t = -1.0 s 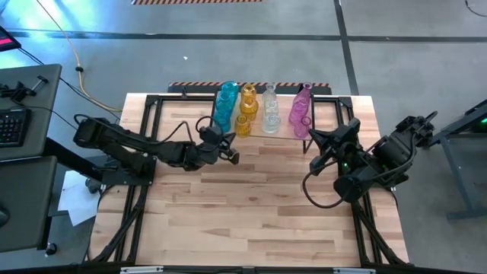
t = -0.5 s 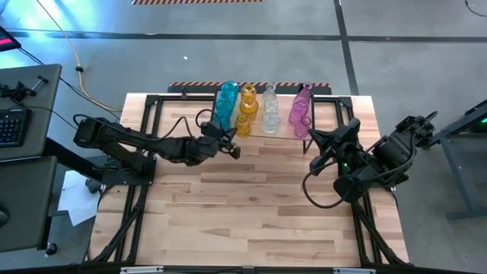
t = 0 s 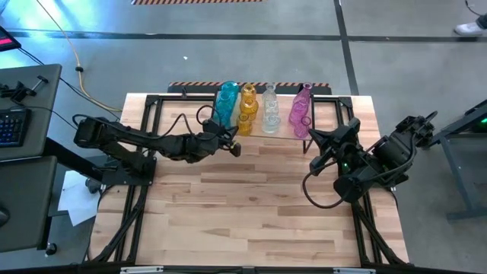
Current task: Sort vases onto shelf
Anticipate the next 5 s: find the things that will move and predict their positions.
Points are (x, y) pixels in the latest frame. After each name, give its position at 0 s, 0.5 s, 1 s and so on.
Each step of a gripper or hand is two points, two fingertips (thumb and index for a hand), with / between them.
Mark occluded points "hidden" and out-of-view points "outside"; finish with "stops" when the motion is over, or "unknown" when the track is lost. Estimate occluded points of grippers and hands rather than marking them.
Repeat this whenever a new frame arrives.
robot's left gripper: (239, 127)/(239, 127) (244, 131)/(244, 131) (242, 134)/(242, 134) (218, 143)/(218, 143) (206, 160)/(206, 160) (203, 166)/(203, 166) (206, 174)/(206, 174) (204, 178)/(204, 178) (206, 161)/(206, 161) (195, 154)/(195, 154) (195, 153)/(195, 153)
robot's right gripper: (309, 131)/(309, 131) (309, 132)/(309, 132) (311, 141)/(311, 141) (325, 156)/(325, 156) (331, 172)/(331, 172) (333, 169)/(333, 169) (368, 203)/(368, 203) (357, 206)/(357, 206) (347, 199)/(347, 199) (336, 195)/(336, 195) (326, 197)/(326, 197)

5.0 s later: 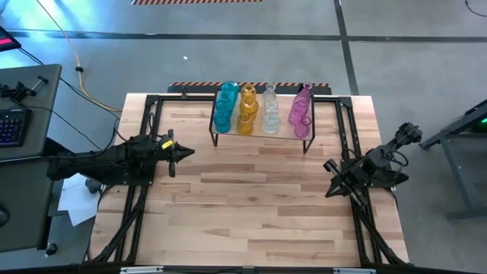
human hand: outside outside outside outside outside outside outside outside (9, 217)/(0, 213) (14, 209)/(2, 203) (16, 207)/(5, 202)
robot's right gripper: (326, 197)/(326, 197) (320, 194)/(320, 194) (320, 197)/(320, 197) (308, 172)/(308, 172) (305, 160)/(305, 160) stops

